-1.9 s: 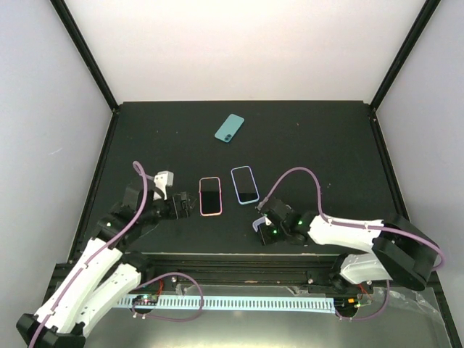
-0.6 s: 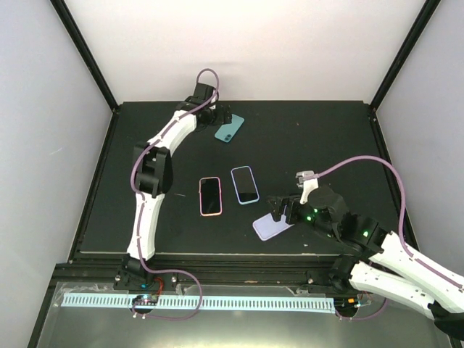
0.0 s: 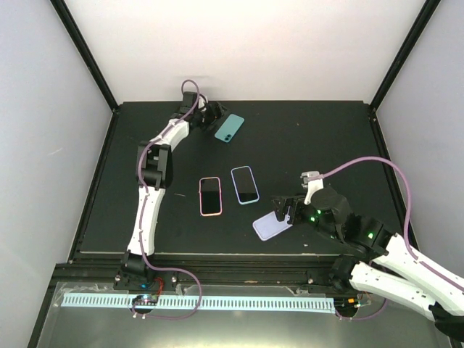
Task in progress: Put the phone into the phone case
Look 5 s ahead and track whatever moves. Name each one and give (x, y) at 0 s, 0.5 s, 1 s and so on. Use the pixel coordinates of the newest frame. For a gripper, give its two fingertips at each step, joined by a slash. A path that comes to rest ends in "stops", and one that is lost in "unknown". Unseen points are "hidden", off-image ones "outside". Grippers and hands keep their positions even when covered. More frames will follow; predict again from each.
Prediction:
teal phone: (229, 128) (239, 131) (261, 137) (277, 139) (277, 139) (277, 139) (277, 139) (277, 139) (274, 140) (272, 141) (273, 145)
robot's left gripper: (217, 124)/(229, 111) (232, 128)/(244, 116) (250, 135)/(263, 127) (266, 150)/(279, 144) (225, 148)/(241, 140) (204, 167)/(223, 165) (190, 181)/(209, 184) (180, 178)/(202, 184) (175, 180)/(198, 188) stops
robot's right gripper: (270, 198)/(295, 195) (273, 197)/(297, 194) (276, 200)/(300, 198) (278, 191)/(305, 189) (275, 151)/(303, 151) (273, 141)/(297, 143) (273, 130)/(295, 133) (268, 134)/(289, 136) (266, 139)/(285, 139) (264, 145)/(283, 142) (266, 147)/(282, 144)

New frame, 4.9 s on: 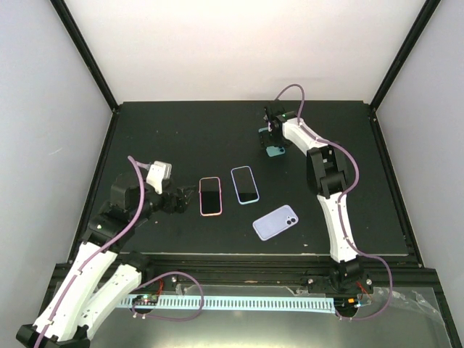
teal phone: (272, 142) (282, 162) (282, 173) (264, 190) (245, 204) (240, 211) (238, 211) (239, 209) (243, 194) (229, 183) (222, 189)
robot's left gripper: (172, 181)/(195, 188) (176, 184)/(197, 191) (197, 187)/(211, 202) (209, 188)/(216, 214) (224, 194)/(223, 219) (228, 197)/(225, 214) (228, 204)/(227, 209) (226, 206)/(226, 208) (226, 199)/(227, 201) (220, 189)/(221, 190) (214, 195)/(215, 196)
robot's right gripper: (265, 145)/(282, 143) (274, 164)/(291, 162) (277, 175)/(295, 174) (256, 192)/(272, 189) (240, 210)/(253, 206) (236, 215)/(247, 212) (233, 215)/(244, 212) (237, 205)/(249, 202) (271, 190)/(285, 193) (284, 200)/(298, 210) (281, 213)/(295, 223)

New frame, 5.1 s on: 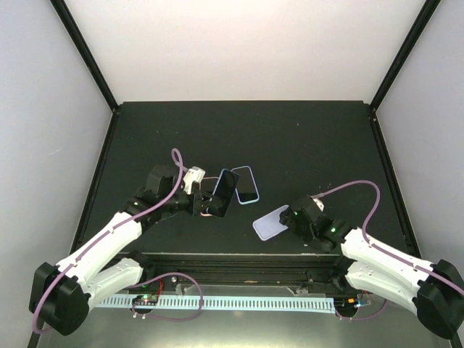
teal phone: (223, 194) (223, 204) (225, 205) (228, 209) (232, 212) (233, 213) (235, 215) (239, 214) (243, 214) (246, 215) (248, 215)
lavender phone case: (275, 223) (275, 223) (252, 215) (247, 215) (247, 215) (247, 215) (250, 218) stops
robot's left gripper: (215, 198)/(216, 198) (215, 208)/(216, 208) (218, 210)/(218, 210) (220, 214)/(221, 214) (225, 215)/(226, 216) (226, 217)/(227, 217) (228, 218)/(229, 218) (232, 217)/(233, 217) (237, 217)/(238, 217) (240, 217)/(241, 217) (241, 218)/(244, 218)
robot's right gripper: (281, 214)/(296, 225) (280, 214)/(295, 225) (256, 208)/(272, 211) (253, 207)/(264, 207) (259, 207)/(264, 208) (260, 207)/(263, 207) (260, 208)/(263, 208) (258, 205)/(268, 206) (255, 210)/(265, 213) (254, 216)/(263, 219) (254, 216)/(262, 220)

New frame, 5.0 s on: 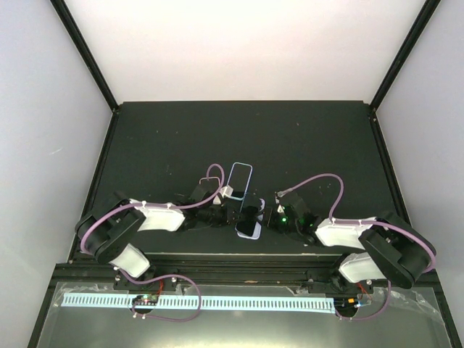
robot's left gripper: (241, 218)/(244, 218) (237, 217)/(242, 216) (235, 218)/(240, 217) (238, 220)/(242, 220) (234, 214)/(241, 214) (230, 216)/(237, 217) (232, 218)/(238, 219) (235, 219)/(239, 220) (240, 223)/(244, 223) (240, 223)/(245, 223) (235, 212)/(241, 212)

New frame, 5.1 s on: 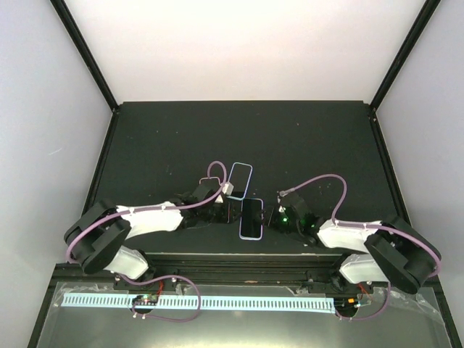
teal phone: (252, 219) (250, 219) (247, 218) (245, 218) (244, 215) (242, 210) (241, 209) (239, 210) (236, 214) (235, 214) (236, 207)
lavender phone case: (252, 219) (250, 219) (248, 218) (246, 219) (245, 215) (243, 210) (241, 209) (239, 210) (236, 214) (235, 215) (236, 207)
robot's left gripper: (236, 214)/(241, 214) (235, 222)/(238, 222) (234, 222)/(236, 222) (231, 223)/(234, 223) (226, 210)/(232, 210) (213, 196)/(223, 198) (221, 193)/(223, 198) (223, 191)/(222, 195) (223, 192)/(222, 195) (223, 194)/(223, 194) (221, 197)/(222, 197)
robot's right gripper: (255, 215)/(264, 219) (252, 214)/(260, 218) (251, 212)/(258, 216) (248, 215)/(253, 218) (250, 217)/(252, 218) (250, 210)/(251, 210) (252, 209)/(252, 209) (248, 211)/(248, 211) (247, 214)/(246, 214) (244, 215)/(244, 215) (244, 207)/(244, 207)

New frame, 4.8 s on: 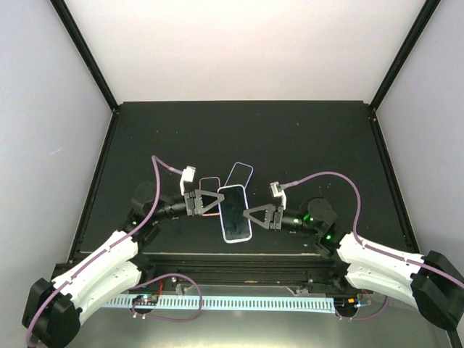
teal phone: (235, 213) (237, 194) (239, 190) (240, 191) (239, 195) (255, 193) (266, 195) (266, 199) (267, 201) stops
lavender phone case: (235, 214) (237, 194) (239, 190) (240, 191) (239, 195) (255, 193) (266, 195) (266, 199) (267, 201) stops
robot's left gripper: (222, 196)/(223, 196) (221, 203)/(222, 202) (223, 204)/(224, 203) (227, 207)/(227, 207) (225, 208)/(227, 208) (207, 197)/(221, 199) (191, 194)/(211, 199) (187, 193)/(208, 198) (188, 193)/(208, 198) (187, 185)/(207, 190) (177, 170)/(198, 177)
robot's right gripper: (244, 213)/(244, 213) (246, 196)/(247, 196) (249, 191)/(249, 192) (249, 193)/(249, 193) (247, 196)/(248, 196) (261, 194)/(262, 194) (273, 197)/(274, 197) (272, 199)/(273, 200) (270, 196)/(278, 201) (280, 177)/(298, 182) (294, 180)/(313, 184)

